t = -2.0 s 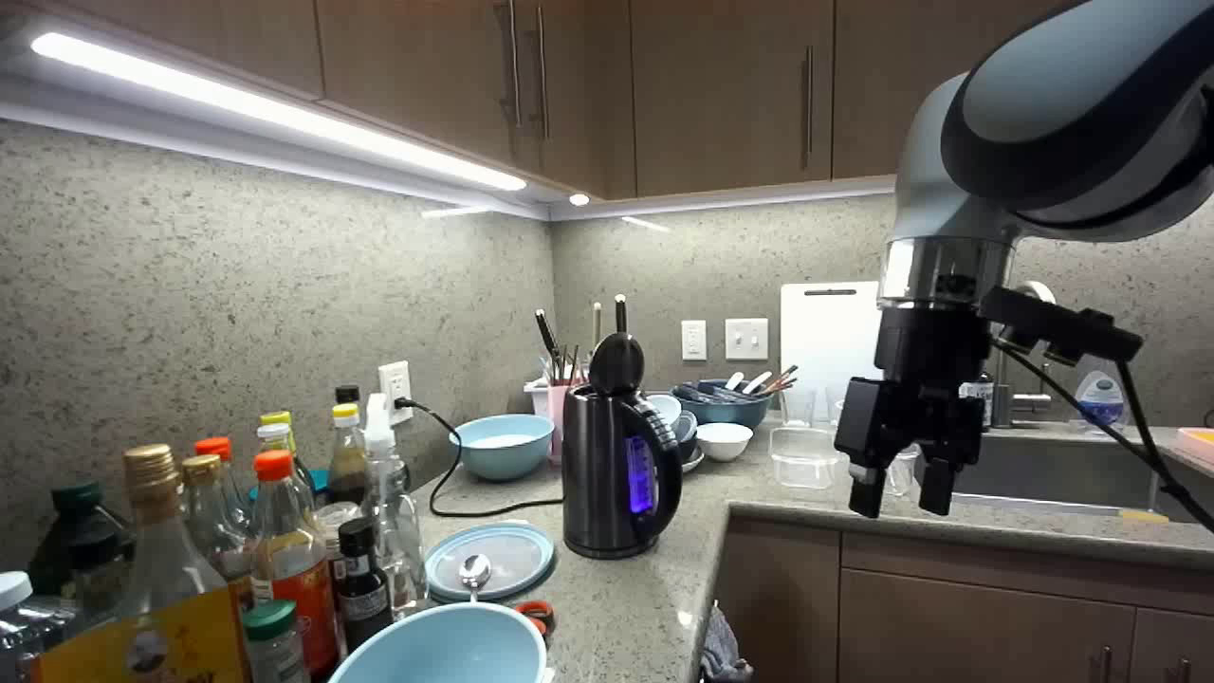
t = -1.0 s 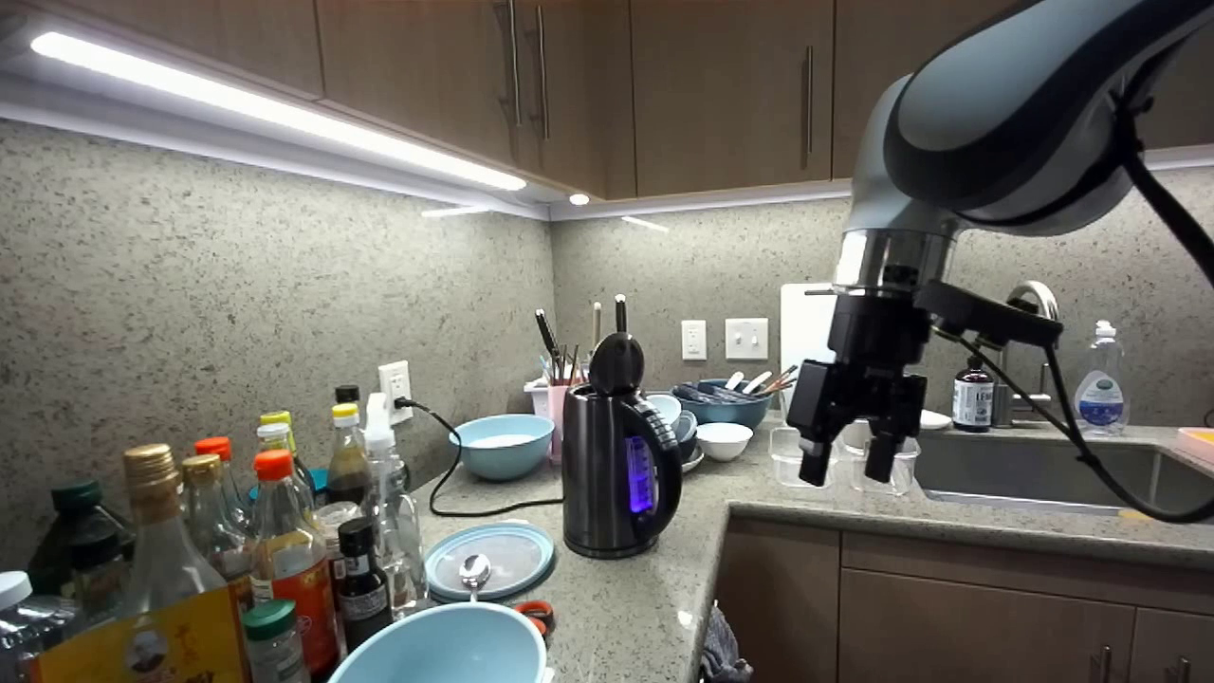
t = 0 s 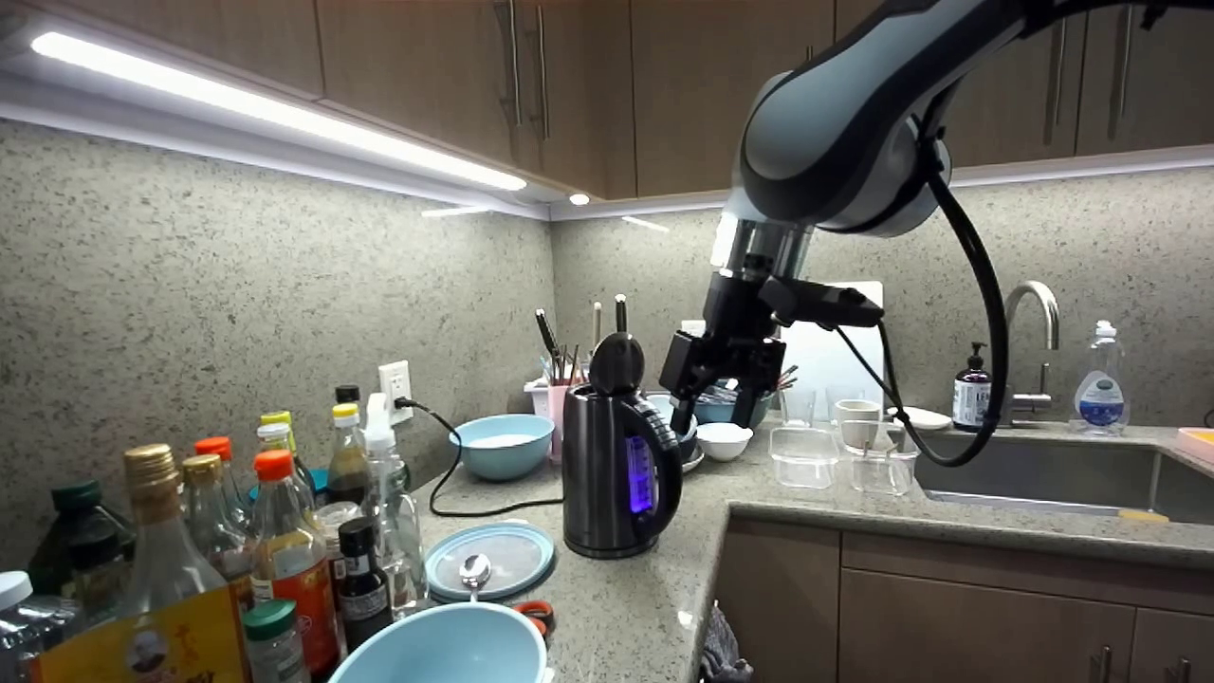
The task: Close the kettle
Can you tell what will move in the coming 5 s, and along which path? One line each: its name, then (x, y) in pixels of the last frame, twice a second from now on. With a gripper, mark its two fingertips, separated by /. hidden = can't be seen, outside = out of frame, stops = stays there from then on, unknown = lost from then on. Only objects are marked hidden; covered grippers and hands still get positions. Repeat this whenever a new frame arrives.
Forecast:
gripper: (737, 426)/(680, 431) (677, 375)/(627, 385) (658, 331)/(612, 349) (670, 344)/(625, 363) (659, 347)/(614, 363) (648, 360)/(604, 377) (640, 368)/(596, 386) (649, 373)/(605, 392) (661, 401)/(623, 427) (622, 342)/(584, 366) (615, 313)/(569, 327)

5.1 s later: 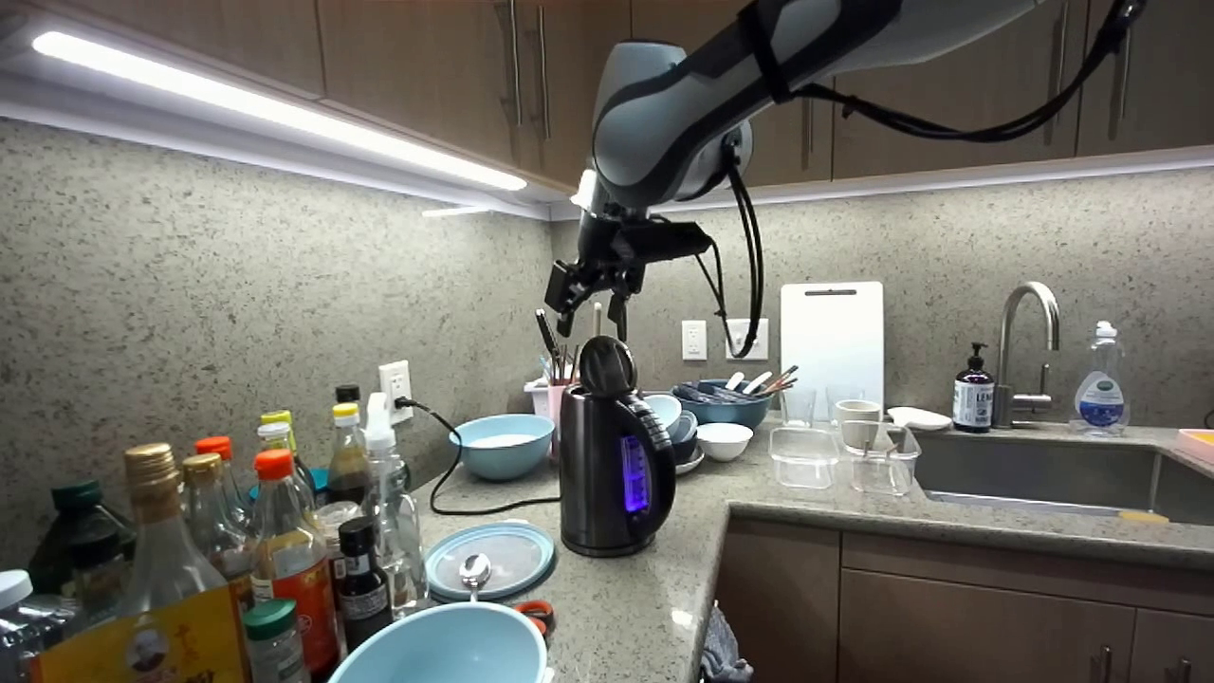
gripper: (611, 321)/(564, 333) (600, 354)/(547, 359) (613, 376)/(563, 382) (595, 376)/(550, 386) (589, 355)/(546, 367) (601, 353)/(559, 366) (607, 368)/(565, 381) (606, 379)/(563, 391) (615, 384)/(571, 392) (656, 423)/(610, 431) (648, 420)/(603, 429)

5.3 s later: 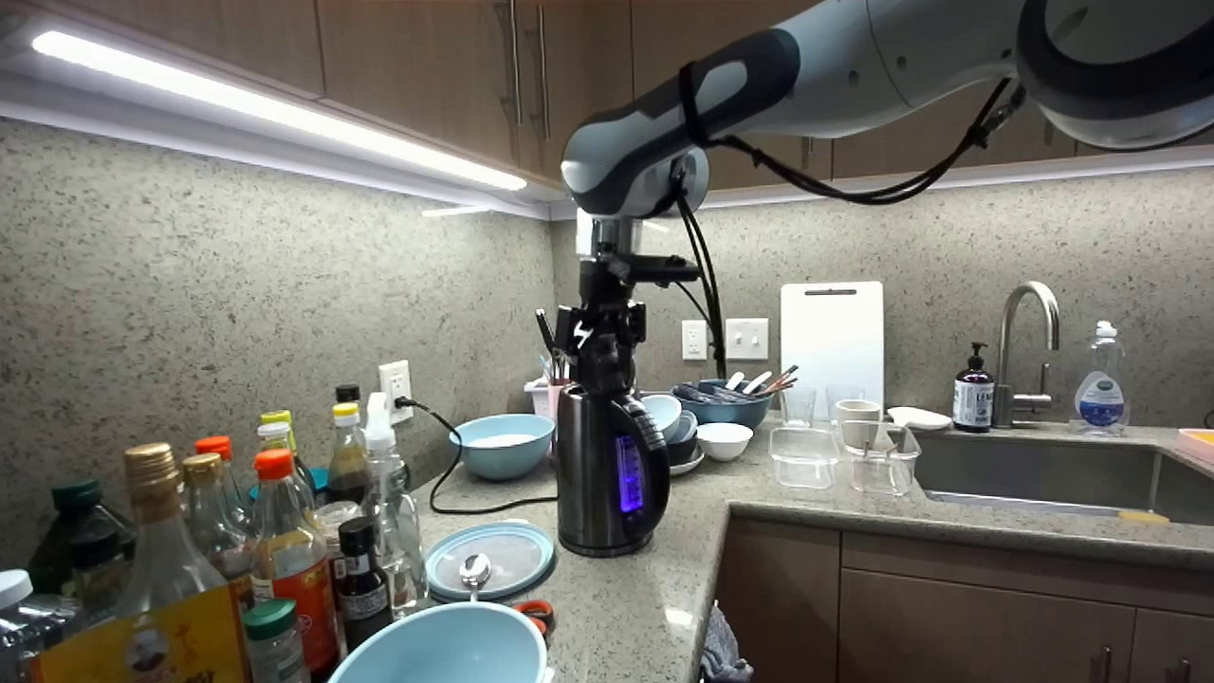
black kettle lid: (605, 364) (605, 364) (605, 364) (603, 369) (600, 375) (598, 382) (596, 387) (596, 389) (600, 387) (594, 377) (596, 372)
gripper: (622, 370)/(577, 378) (591, 311)/(545, 318) (608, 332)/(561, 340) (611, 350)/(567, 361) (600, 357)/(557, 371) (602, 365)/(560, 380) (612, 385)/(570, 400) (612, 386)/(571, 401) (617, 387)/(575, 402) (601, 366)/(559, 384) (569, 333)/(524, 350)

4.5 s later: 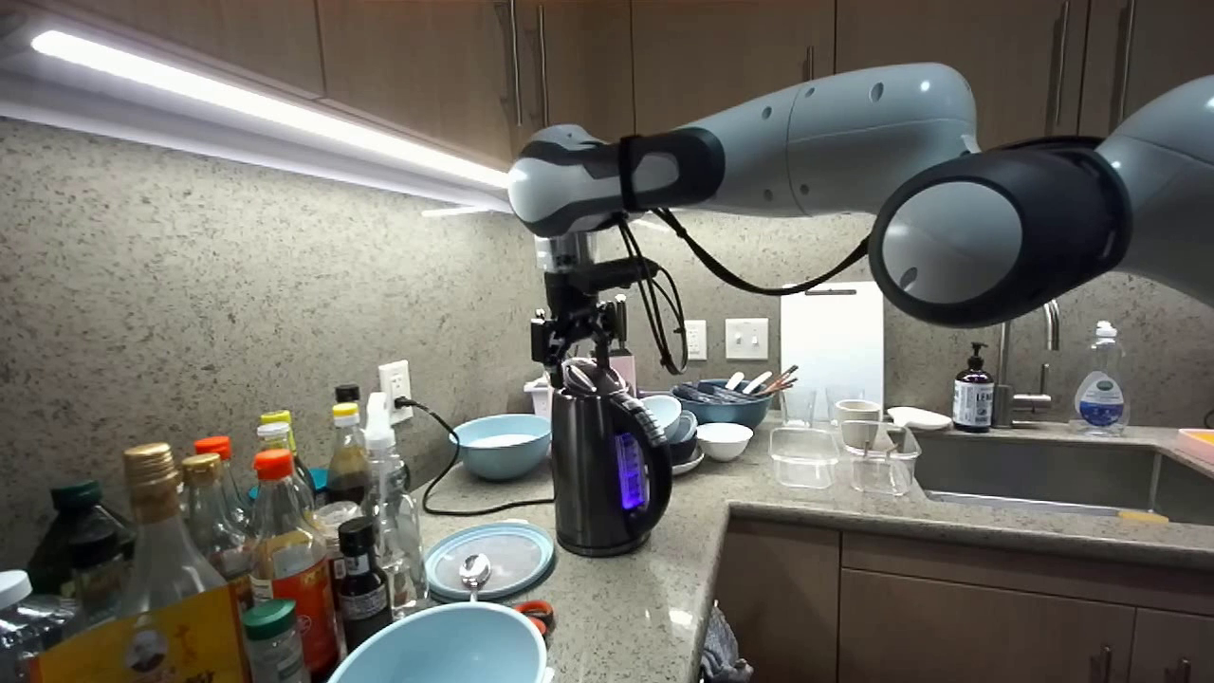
gripper: (603, 369)/(561, 386) (570, 335)/(525, 352) (593, 323)/(547, 341) (633, 297)/(584, 312) (632, 341)/(582, 347) (607, 356)/(558, 357) (602, 358)/(554, 362) (605, 348)/(559, 356) (603, 349)/(557, 358) (607, 368)/(562, 377) (601, 376)/(556, 387)

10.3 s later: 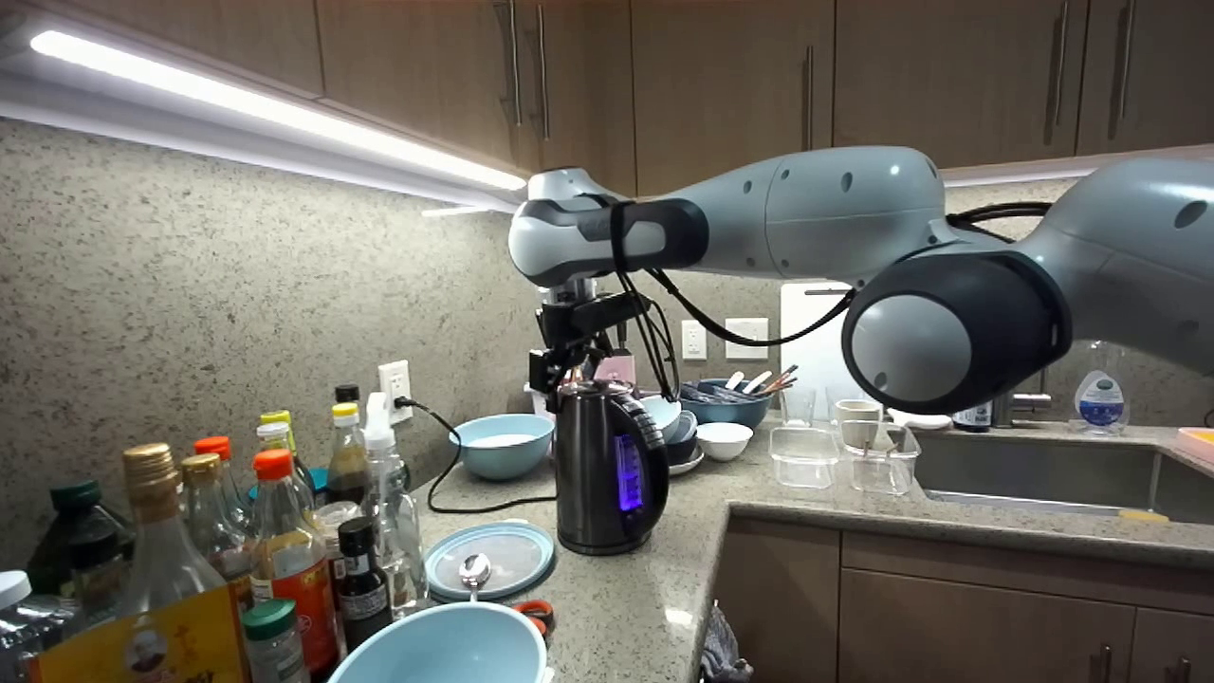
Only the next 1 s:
gripper: (593, 391)/(556, 411) (568, 377)/(530, 400) (540, 317)/(500, 345)

